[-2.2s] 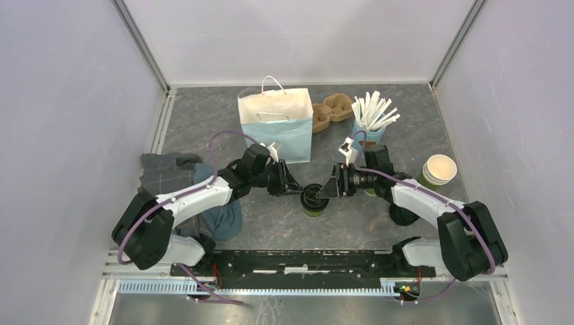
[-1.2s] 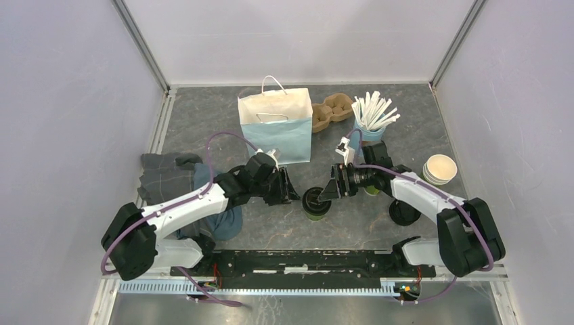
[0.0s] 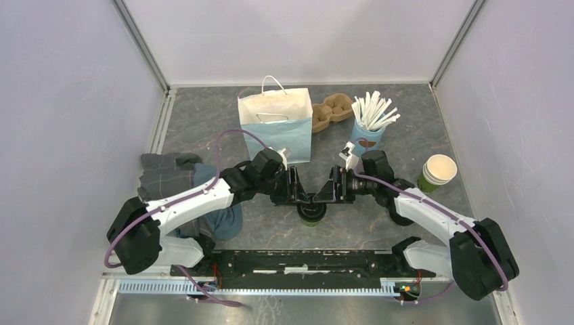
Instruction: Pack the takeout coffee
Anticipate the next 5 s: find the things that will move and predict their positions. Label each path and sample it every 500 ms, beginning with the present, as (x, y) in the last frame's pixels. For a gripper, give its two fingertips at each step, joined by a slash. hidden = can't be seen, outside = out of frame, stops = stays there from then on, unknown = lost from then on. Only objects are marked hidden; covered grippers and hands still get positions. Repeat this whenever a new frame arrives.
green coffee cup with black lid: (311, 210) (311, 210) (311, 210) (311, 210) (311, 210) (311, 210) (311, 210) (311, 210) (311, 210) (311, 210) (315, 199)
robot's left gripper: (298, 203)/(309, 201) (298, 207)/(307, 205) (299, 208)/(305, 207) (299, 208)/(305, 207) (295, 202)/(310, 200) (263, 190)/(281, 187) (251, 192)/(270, 188) (251, 193)/(269, 189) (251, 193)/(269, 189) (250, 193)/(269, 189) (250, 190)/(270, 183)
robot's right gripper: (314, 199)/(325, 201) (323, 198)/(331, 199) (324, 202)/(328, 202) (321, 199)/(327, 197) (324, 187)/(339, 180) (305, 206)/(320, 188) (301, 217)/(315, 195) (304, 216)/(317, 196) (305, 215)/(316, 197) (305, 216)/(317, 196) (307, 211)/(318, 193)

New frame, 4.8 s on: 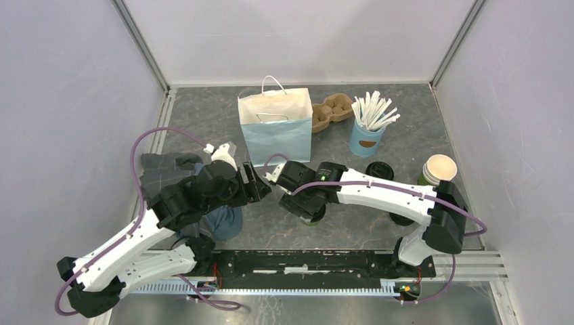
green coffee cup with black lid: (311, 210) (324, 176) (331, 147) (327, 125) (310, 125) (288, 137) hidden hidden hidden hidden hidden
light blue paper bag: (276, 127) (276, 127) (276, 127) (277, 127) (277, 132) (274, 140) (276, 143) (278, 145) (280, 149) (280, 155) (279, 160)
brown cardboard cup carrier: hidden hidden hidden hidden hidden (272, 145) (274, 147) (279, 146) (285, 145) (284, 147) hidden
robot's left gripper: (250, 193)/(269, 188) (241, 138)/(262, 126) (225, 99)/(242, 90) (238, 109)/(244, 107) (249, 108)/(249, 108) (240, 127)/(240, 127) (241, 131)/(241, 131) (245, 132)/(245, 132) (246, 135)/(246, 135) (245, 145)/(245, 145) (245, 159)/(245, 159)
robot's right gripper: (306, 215)/(316, 196) (324, 183)/(340, 167) (336, 154)/(355, 140) (336, 131)/(357, 115) (320, 126)/(336, 105) (301, 147)/(312, 123) (295, 162)/(303, 139) (283, 152)/(290, 129) (272, 156)/(277, 135) (286, 164)/(289, 143) (290, 165)/(292, 145)

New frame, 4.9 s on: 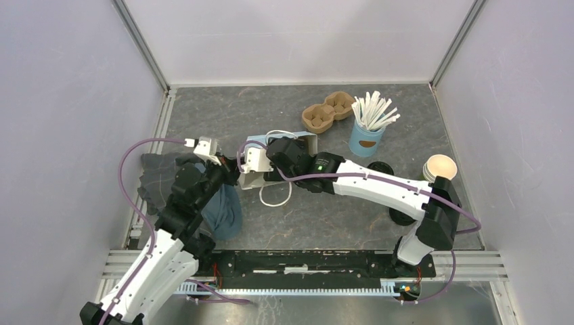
robot's right gripper: (287, 163)/(289, 142) (290, 164)/(290, 144) (294, 161)/(292, 141) (291, 161)/(288, 142) (294, 158)/(291, 139) (295, 158)/(292, 139) (290, 158)/(289, 138) (289, 158)/(289, 139) (286, 156)/(288, 137) (287, 166)/(291, 147) (290, 168)/(299, 151)

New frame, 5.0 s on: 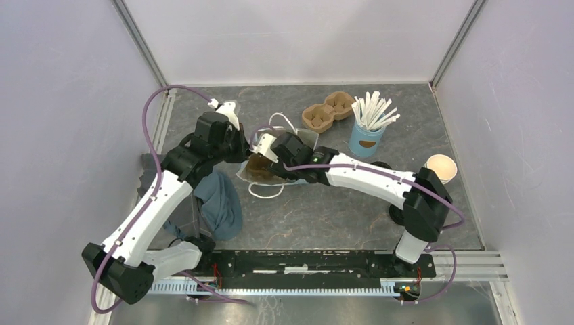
brown cardboard cup carrier: (272, 166) (276, 158) hidden (280, 151) hidden hidden hidden hidden hidden hidden (282, 162)
robot's left gripper: (253, 150)/(253, 150) (249, 155)/(249, 155) (250, 163)/(250, 163) (251, 160)/(251, 160) (250, 159)/(250, 159) (246, 161)/(246, 161) (246, 159)/(246, 159) (247, 160)/(247, 160) (247, 160)/(247, 160) (247, 154)/(247, 154) (256, 154)/(256, 154)
robot's right gripper: (290, 168)/(298, 151) (288, 162)/(296, 145) (280, 163)/(289, 144) (280, 170)/(284, 151) (280, 170)/(279, 151) (282, 161)/(282, 142) (287, 156)/(287, 137) (289, 154)/(289, 135) (283, 153)/(285, 134) (282, 154)/(284, 135) (288, 159)/(291, 140)

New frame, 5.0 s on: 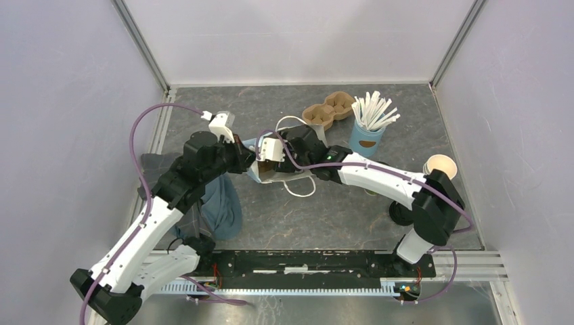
brown cardboard cup carrier: (282, 162) (285, 163) (274, 164) (270, 161) (269, 160) (271, 163) (273, 166) (273, 168) (277, 167) hidden hidden
robot's left gripper: (258, 154)/(258, 154) (264, 156)/(264, 156) (251, 156)/(251, 156) (240, 153)/(240, 153) (236, 150)/(236, 150) (236, 150)/(236, 150) (239, 149)/(239, 149) (246, 150)/(246, 150) (247, 149)/(247, 149) (246, 149)/(246, 149) (241, 150)/(252, 147)
robot's right gripper: (289, 160)/(292, 140) (294, 168)/(297, 148) (285, 167)/(288, 148) (278, 167)/(282, 149) (274, 165)/(279, 147) (273, 166)/(282, 142) (271, 156)/(286, 132) (273, 148)/(291, 125) (280, 148)/(296, 126) (283, 143)/(299, 122) (283, 140)/(305, 120)

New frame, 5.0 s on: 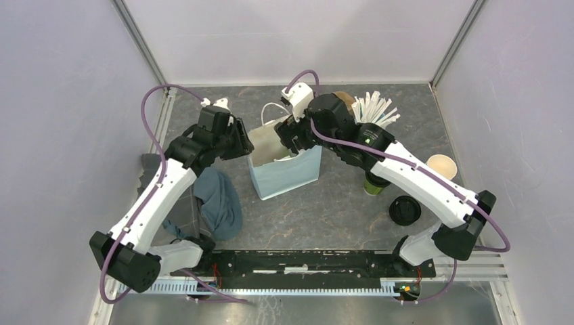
robot's left gripper: (240, 150)/(252, 147) (250, 139)/(250, 139) (248, 138)/(248, 138) (248, 143)/(248, 143) (249, 143)/(249, 143) (248, 145)/(248, 145) (248, 145)/(248, 145) (249, 147)/(249, 147) (254, 151)/(254, 151) (255, 152)/(255, 152) (254, 147)/(254, 147)
robot's right gripper: (283, 140)/(304, 120) (279, 131)/(299, 113) (285, 164)/(293, 150) (285, 171)/(291, 160) (298, 181)/(305, 162) (282, 183)/(282, 176) (272, 172)/(271, 166) (286, 176)/(285, 159) (291, 181)/(288, 157) (293, 175)/(290, 158) (293, 172)/(292, 156)

